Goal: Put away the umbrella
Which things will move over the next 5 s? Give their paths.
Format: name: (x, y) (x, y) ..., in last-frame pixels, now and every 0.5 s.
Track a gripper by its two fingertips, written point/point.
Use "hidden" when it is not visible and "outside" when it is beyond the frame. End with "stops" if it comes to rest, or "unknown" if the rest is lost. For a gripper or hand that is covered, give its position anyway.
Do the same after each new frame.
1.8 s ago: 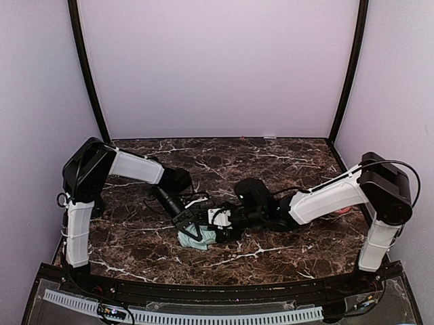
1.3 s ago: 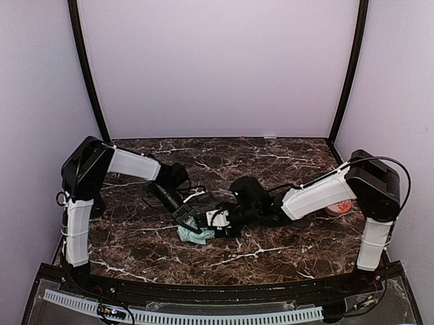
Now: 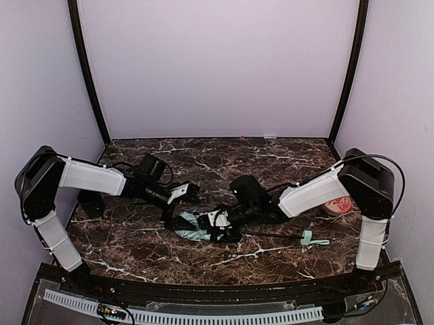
mint green folding umbrella: (220, 229) (221, 230) (222, 232) (229, 229) (234, 221) (236, 212) (235, 205) (233, 199) (233, 198) (232, 197) (230, 196)
left gripper: (195, 229)/(202, 203) (199, 238)/(207, 216) (204, 242)/(211, 227) (210, 237)/(216, 223) (214, 229)/(219, 214) (215, 220)/(220, 206) (216, 215)/(221, 201) (218, 211)/(223, 197) (218, 211)/(224, 197) (214, 213)/(220, 201) (210, 211)/(215, 205)
right gripper: (210, 239)/(199, 219) (212, 240)/(202, 221) (215, 243)/(208, 224) (220, 240)/(214, 224) (224, 229)/(221, 216) (226, 217)/(226, 206) (225, 214)/(227, 201) (224, 213)/(226, 198) (225, 215)/(227, 198) (226, 212)/(227, 197) (223, 207)/(225, 200)

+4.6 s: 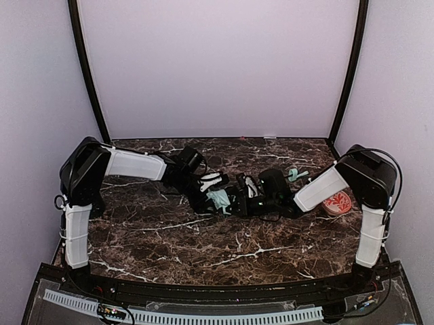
mint green folding umbrella: (231, 197) (229, 196) (227, 192) (225, 181) (220, 162) (222, 162) (225, 162) (225, 161) (222, 156) (223, 158) (215, 155)
left gripper: (212, 213)/(219, 202) (209, 210)/(213, 206) (215, 207)/(218, 203) (211, 199)/(214, 195) (207, 179)/(210, 175) (209, 181)/(212, 177) (211, 184)/(215, 179) (212, 183)/(215, 178) (210, 178)/(213, 174) (209, 180)/(212, 175) (199, 175)/(203, 171)
right gripper: (226, 211)/(227, 197) (222, 205)/(224, 201) (222, 195)/(222, 191) (219, 202)/(220, 197) (219, 179)/(221, 175) (222, 174)/(224, 169) (225, 169)/(227, 163) (235, 181)/(240, 173) (230, 185)/(235, 178) (225, 171)/(226, 166) (245, 177)/(250, 168)

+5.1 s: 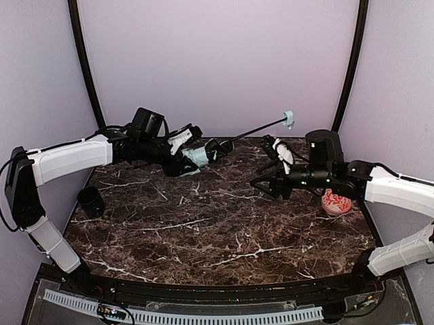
mint green folding umbrella: (210, 150) (208, 202) (210, 200) (212, 191) (239, 131) (279, 66) (267, 197) (250, 149) (255, 165) (250, 189) (244, 202)
left gripper: (194, 170)/(199, 165) (199, 210)/(200, 189) (199, 217)/(197, 179) (204, 209)/(197, 166) (185, 176)/(174, 138) (183, 166)/(176, 140) (185, 166)/(181, 141) (186, 166)/(182, 140) (178, 170)/(182, 157) (172, 176)/(179, 166) (168, 177)/(176, 167)
right gripper: (250, 183)/(256, 173) (218, 150)/(233, 142) (195, 200)/(220, 194) (198, 195)/(211, 183) (224, 130)/(233, 119) (265, 61)/(280, 60) (262, 206)/(270, 193) (240, 158)/(253, 153) (249, 172)/(256, 164) (241, 188)/(245, 176) (231, 191)/(233, 174)

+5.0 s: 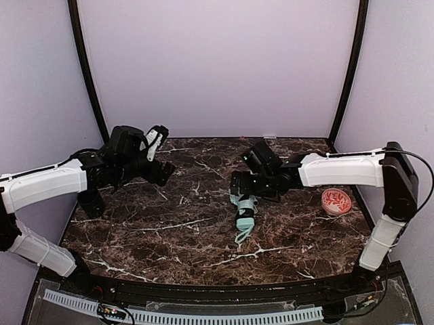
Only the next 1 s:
left gripper: (168, 177)/(176, 167) (161, 172)/(167, 163) (129, 170)/(129, 157)
right gripper: (231, 191)/(232, 174) (295, 147)/(300, 135) (334, 168)/(339, 157)

